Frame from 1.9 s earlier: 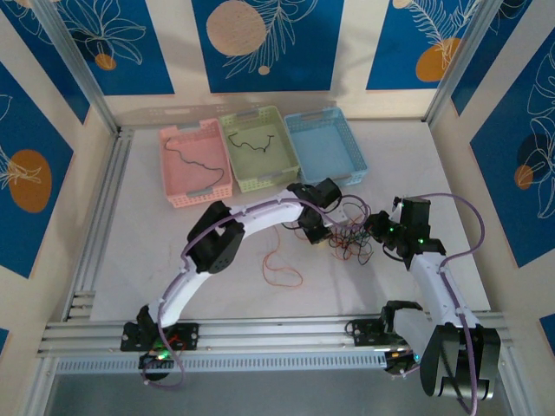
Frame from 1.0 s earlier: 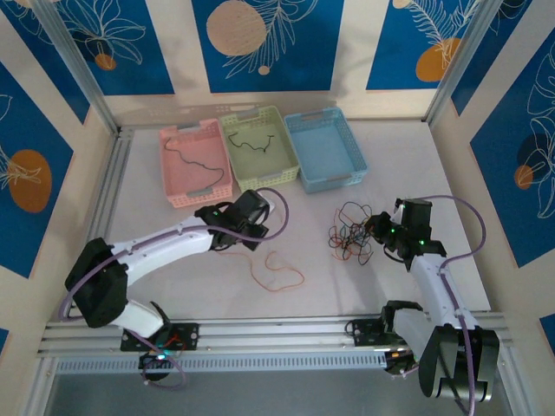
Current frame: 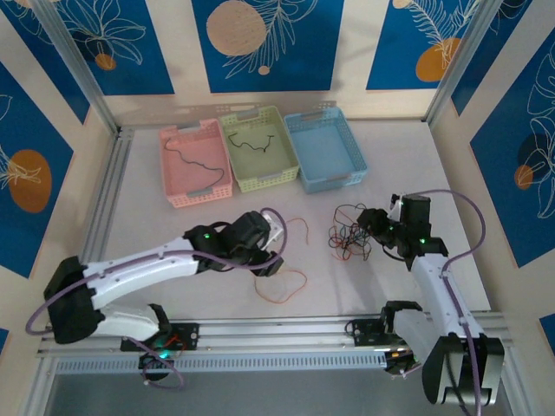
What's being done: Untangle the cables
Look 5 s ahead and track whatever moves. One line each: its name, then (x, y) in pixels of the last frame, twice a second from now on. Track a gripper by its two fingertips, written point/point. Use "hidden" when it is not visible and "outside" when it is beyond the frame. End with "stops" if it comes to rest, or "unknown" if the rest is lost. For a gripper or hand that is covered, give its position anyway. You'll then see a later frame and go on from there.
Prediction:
orange cable: (272, 264) (272, 264) (272, 264) (272, 264) (274, 261) (292, 205) (316, 119) (317, 108) (328, 136) (327, 145) (325, 153)
robot's left gripper: (263, 248)/(278, 261) (190, 225)/(218, 233) (166, 229)/(196, 236) (159, 232)/(189, 239) (159, 233)/(189, 240) (160, 233)/(190, 241) stops
robot's right gripper: (360, 218)/(367, 223) (296, 219)/(307, 219) (245, 263)/(255, 258) (249, 271)/(256, 266) (252, 269)/(253, 269) (272, 177)/(272, 177) (325, 81)/(325, 81) (333, 79)/(333, 79) (331, 103)/(331, 103) (328, 129)/(329, 130) (328, 126)/(334, 129)

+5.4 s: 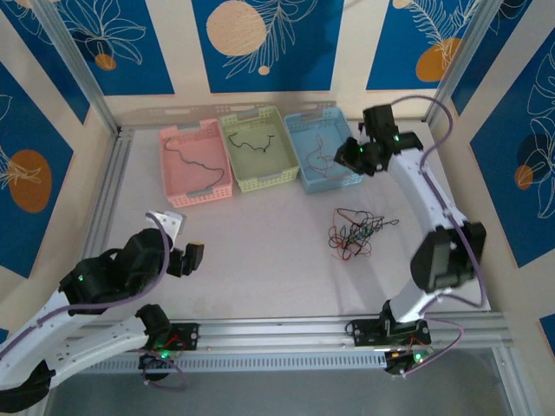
orange cable: (349, 240) (349, 240) (349, 240) (349, 240) (345, 239) (301, 246) (277, 252) (279, 258) (281, 263) stops
black cable: (362, 228) (360, 229) (359, 230) (357, 230) (350, 226) (307, 229) (294, 232) (299, 235) (304, 237) stops
black cable: (345, 238) (345, 238) (345, 238) (345, 238) (342, 237) (304, 248) (274, 254) (276, 251) stops
green cable: (356, 234) (356, 234) (356, 234) (356, 235) (351, 233) (310, 239) (286, 243) stops
robot's left gripper: (168, 233)/(198, 243) (174, 235)/(203, 246) (177, 236)/(206, 247) (178, 236)/(206, 248) (180, 237)/(208, 248) (205, 245)/(230, 254) (222, 250)/(245, 258) (252, 245)/(273, 256) (260, 268)/(279, 278) (261, 273)/(277, 280) (266, 265)/(279, 269)
robot's right gripper: (339, 160)/(346, 164) (365, 220)/(373, 224) (366, 212)/(373, 216) (378, 225)/(387, 231) (349, 219)/(349, 219) (275, 218)/(275, 218) (321, 224)/(321, 225) (330, 226)/(330, 226) stops

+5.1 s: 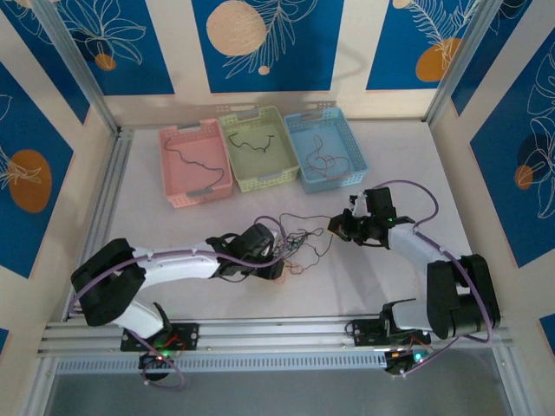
orange cable: (281, 265) (281, 266) (277, 266) (253, 248) (207, 239) (170, 231) (168, 231) (166, 229) (181, 232) (195, 234) (195, 234)
black cable: (304, 237) (304, 237) (304, 237) (300, 239) (302, 241) (309, 242) (332, 240) (348, 239) (338, 241) (328, 244) (328, 244)
black cable: (277, 249) (277, 249) (277, 249) (271, 248) (260, 245) (253, 244) (266, 244) (268, 239) (262, 245) (256, 250) (256, 250)
green cable: (288, 243) (288, 243) (287, 243) (278, 245) (268, 247) (263, 249) (282, 251) (296, 246) (289, 252) (282, 257) (282, 257)
robot's left gripper: (268, 264)/(280, 268) (273, 265)/(278, 266) (274, 264)/(274, 265) (230, 238)/(231, 239) (143, 223)/(144, 223) (135, 221)/(136, 221) (121, 221)/(121, 221) (113, 221)/(113, 221) (170, 221)/(171, 221) (185, 218)/(186, 218) (184, 218)/(185, 218)
robot's right gripper: (327, 228)/(328, 228) (327, 228)/(327, 228) (327, 228)/(327, 228) (330, 229)/(331, 229) (338, 226)/(338, 226) (365, 225)/(365, 225) (403, 226)/(403, 227) (421, 226)/(421, 227) (374, 207)/(377, 211) (331, 198)/(339, 201) (251, 234)/(259, 235)

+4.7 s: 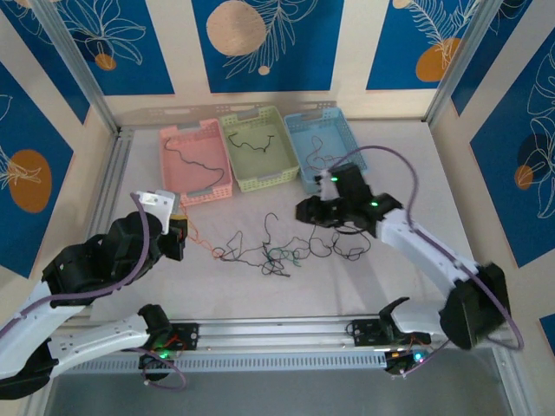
orange cable: (195, 234) (194, 234) (193, 234) (192, 229) (189, 226) (186, 228) (189, 228) (196, 228) (191, 234) (191, 234) (186, 230)
black cable: (328, 244) (328, 244) (328, 244) (328, 244) (324, 241) (312, 246) (303, 252) (296, 251) (290, 251) stops
black cable: (256, 250) (256, 250) (256, 250) (266, 239) (283, 229) (288, 232) (274, 240) (238, 259) (233, 275) stops
green cable: (282, 257) (282, 257) (282, 257) (282, 253) (281, 243) (269, 244) (257, 252) (246, 258) (238, 264) (238, 264) hidden
robot's left gripper: (185, 218)/(186, 218) (183, 218)/(184, 218) (181, 219)/(182, 219) (179, 218)/(180, 219) (135, 224)/(136, 224) (129, 225)/(130, 225) (149, 225)/(150, 225) (184, 221)/(185, 221) (184, 221)/(185, 221) (180, 218)/(181, 218) (175, 211)/(176, 211)
robot's right gripper: (296, 215)/(303, 216) (237, 237)/(245, 238) (234, 242)/(240, 242) (237, 243)/(237, 243) (324, 212)/(324, 212) (375, 219)/(375, 220) (363, 211)/(364, 212) (315, 206)/(322, 208) (255, 240)/(262, 239) (220, 269)/(227, 265) (213, 280)/(220, 271)

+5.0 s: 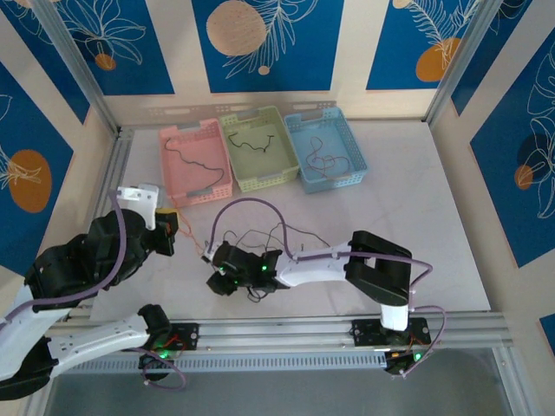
orange cable: (186, 230) (189, 223) (190, 217) (166, 229) (149, 249) (204, 224) (251, 202) (262, 205) (263, 205) (305, 148) (347, 82)
black cable: (233, 275) (237, 261) (244, 250) (251, 247) stops
robot's left gripper: (175, 211)/(176, 211) (176, 211)/(177, 211) (172, 211)/(172, 211) (109, 210)/(110, 210) (107, 213)/(108, 213) (195, 181)/(196, 181) (247, 181)/(248, 182) (254, 188)/(254, 189) (254, 189)/(255, 190) (223, 187)/(245, 203) (173, 209)/(208, 225)
robot's right gripper: (213, 280)/(220, 272) (213, 270)/(220, 262) (235, 256)/(235, 256) (255, 250)/(255, 250) (272, 235)/(273, 235) (282, 230)/(287, 227) (298, 215)/(307, 203) (270, 234)/(275, 217) (257, 219)/(262, 211) (281, 183)/(282, 183) (329, 87)/(330, 87)

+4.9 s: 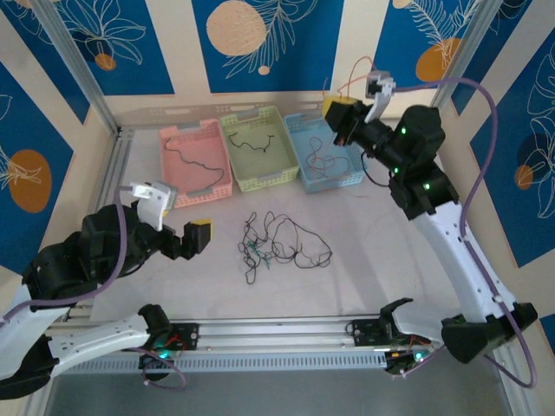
orange cable: (347, 91) (344, 61) (337, 52) (327, 85) (320, 128) (317, 152) stops
robot's left gripper: (175, 203)/(210, 219) (168, 225)/(203, 240) (162, 234)/(197, 247) (162, 233)/(197, 246) (163, 233)/(198, 246) (163, 233)/(198, 247) (176, 235)/(209, 249) (225, 255)/(250, 265) (226, 255)/(251, 262) (227, 255)/(252, 262) (243, 237)/(265, 241)
robot's right gripper: (326, 100)/(326, 100) (332, 56)/(332, 56) (326, 39)/(327, 39) (325, 50)/(325, 50) (323, 97)/(323, 97) (322, 121)/(332, 126) (321, 141)/(330, 146) (290, 213)/(298, 215) (288, 219)/(296, 221) (288, 219)/(293, 220) (293, 221)/(293, 221)

